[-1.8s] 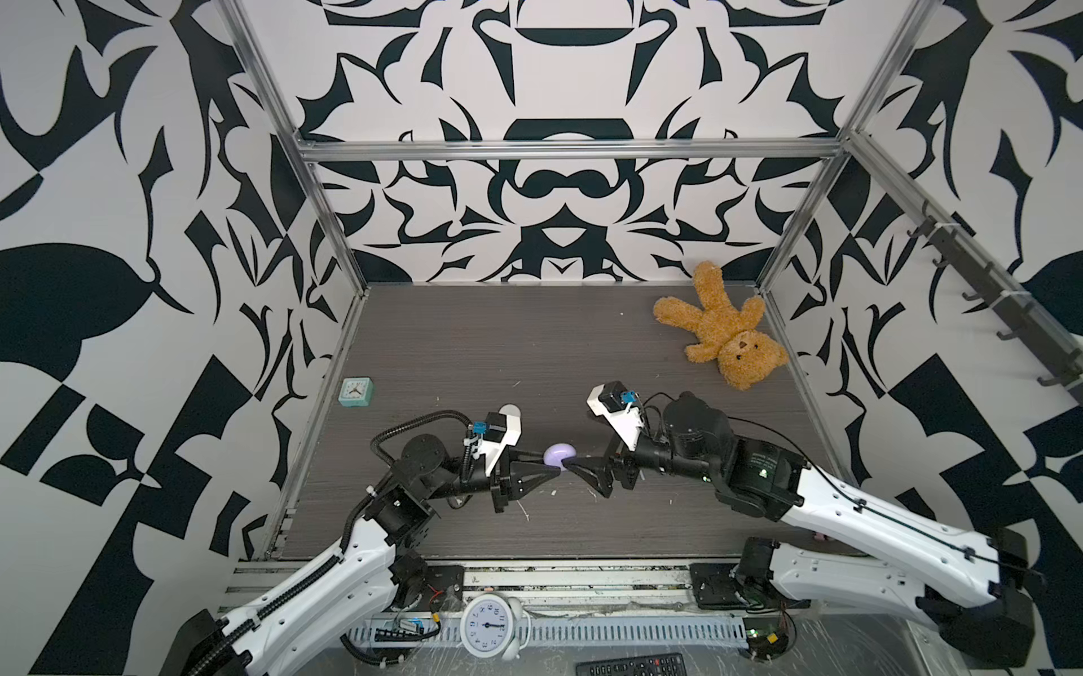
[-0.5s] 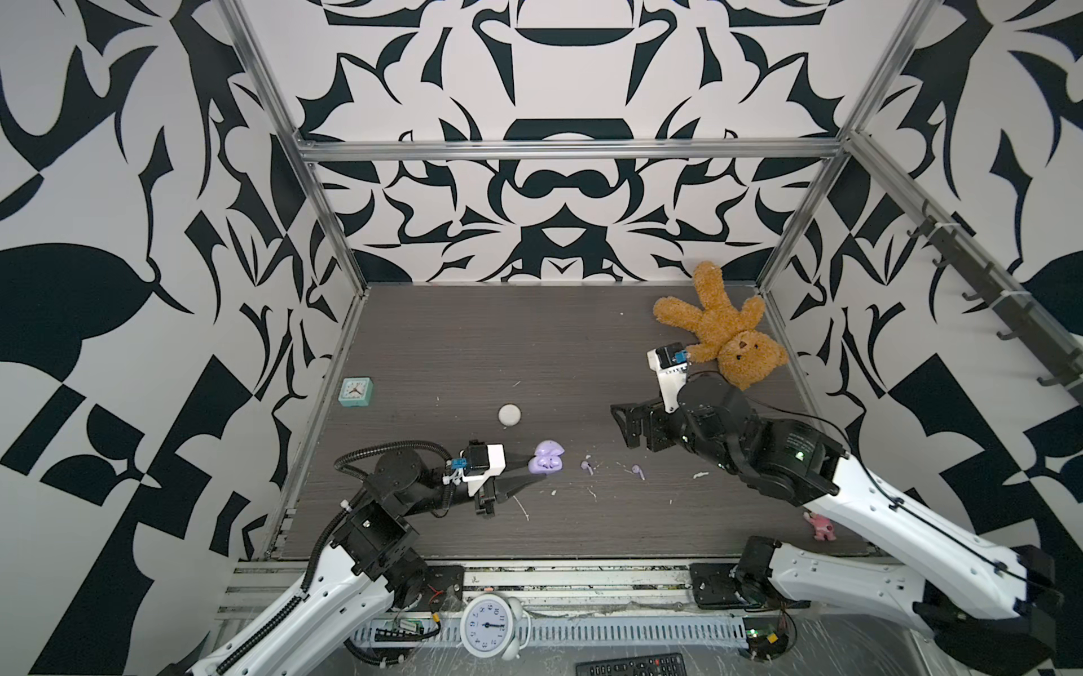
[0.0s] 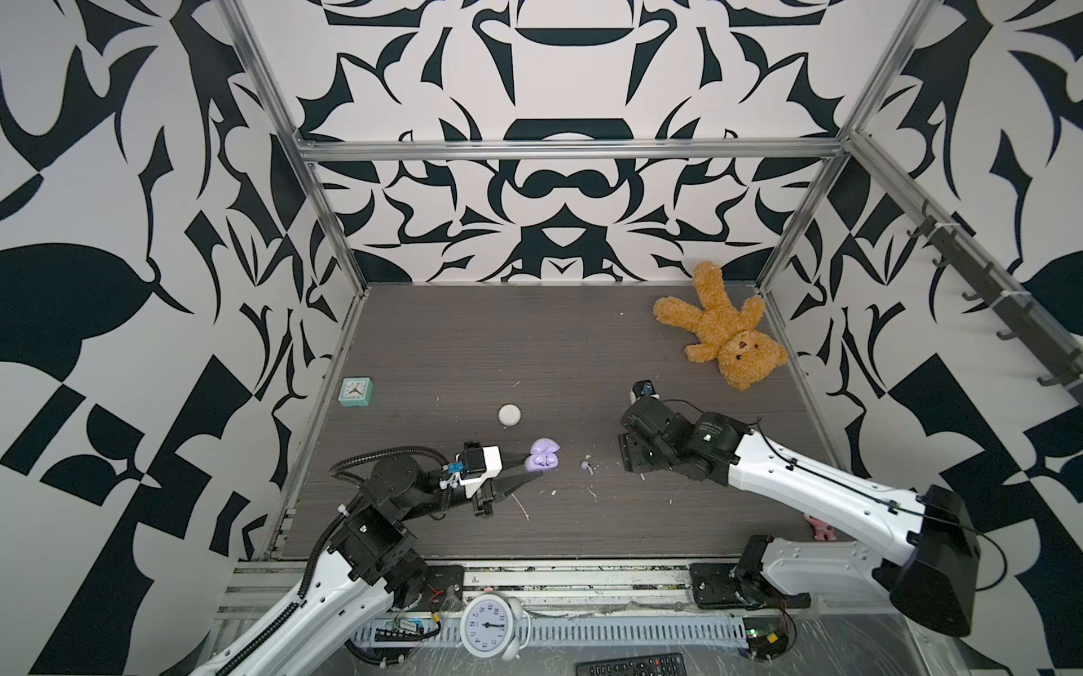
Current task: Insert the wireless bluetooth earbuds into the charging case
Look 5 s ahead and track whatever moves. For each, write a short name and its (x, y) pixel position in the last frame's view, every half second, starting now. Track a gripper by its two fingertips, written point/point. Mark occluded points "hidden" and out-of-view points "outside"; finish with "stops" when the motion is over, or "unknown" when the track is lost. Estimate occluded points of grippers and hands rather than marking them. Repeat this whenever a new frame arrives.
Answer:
robot's right gripper: (624, 449)/(657, 442) (619, 468)/(645, 461) (590, 470)/(610, 463) (583, 467)/(598, 462) stops

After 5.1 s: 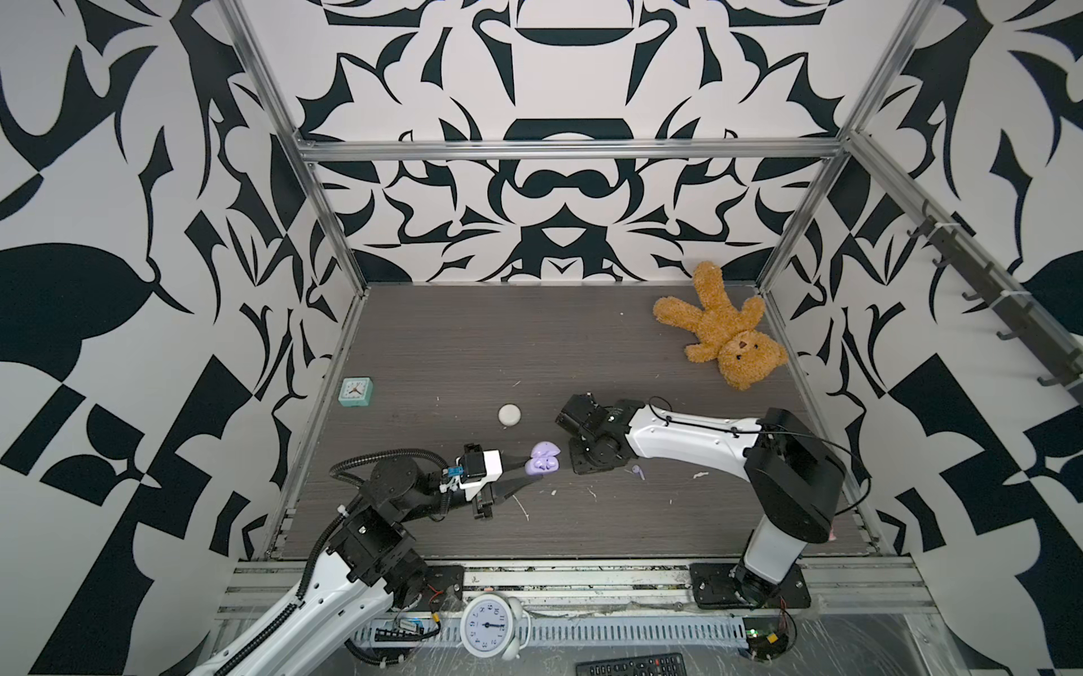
purple charging case: (543, 458) (547, 445) (547, 429) stops
robot's left gripper: (539, 461)/(543, 475) (544, 452)/(548, 465) (541, 433)/(547, 442) (543, 430)/(549, 438) (548, 427)/(553, 436) (552, 433)/(556, 444) stops
robot's right gripper: (585, 462)/(592, 461) (589, 445)/(597, 444) (596, 421)/(603, 420) (582, 411)/(589, 409) (559, 416)/(565, 412) (552, 418)/(558, 414) stops

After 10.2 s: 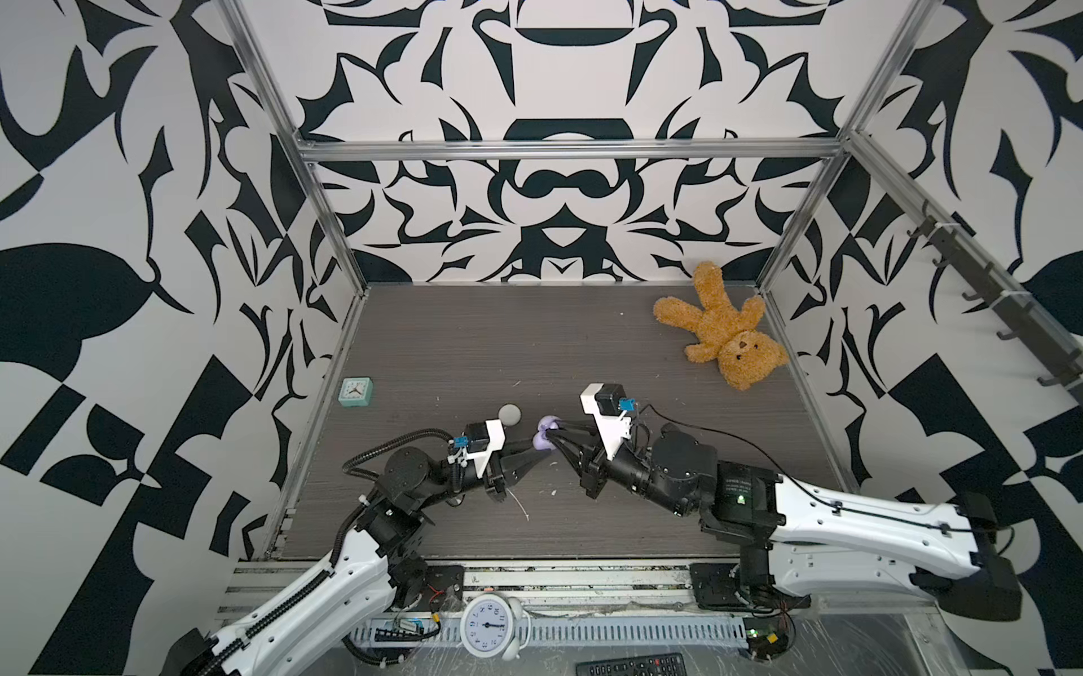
robot's right gripper: (548, 430)/(553, 424) (545, 430)/(551, 424) (543, 429)/(549, 423) (542, 429)/(548, 423) (542, 429)/(551, 421) (542, 431)/(553, 420) (541, 438)/(554, 424) (542, 438)/(552, 427) (545, 445)/(561, 426) (541, 469)/(556, 436) (536, 470)/(551, 437)

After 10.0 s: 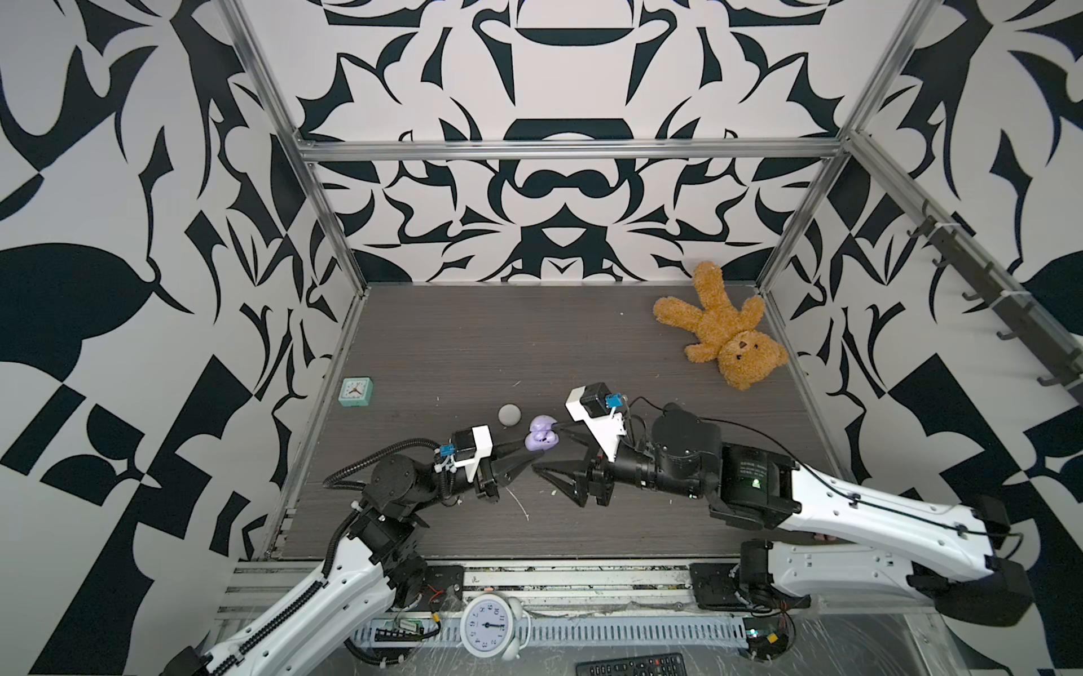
robot's right gripper: (534, 465)/(553, 427) (540, 473)/(562, 423) (531, 463)/(558, 426) (528, 459)/(556, 423) (524, 466)/(551, 429) (525, 468)/(550, 431) (528, 469)/(549, 433) (532, 472)/(554, 435) (539, 468)/(560, 431) (555, 453)/(577, 422) (564, 443)/(583, 428)

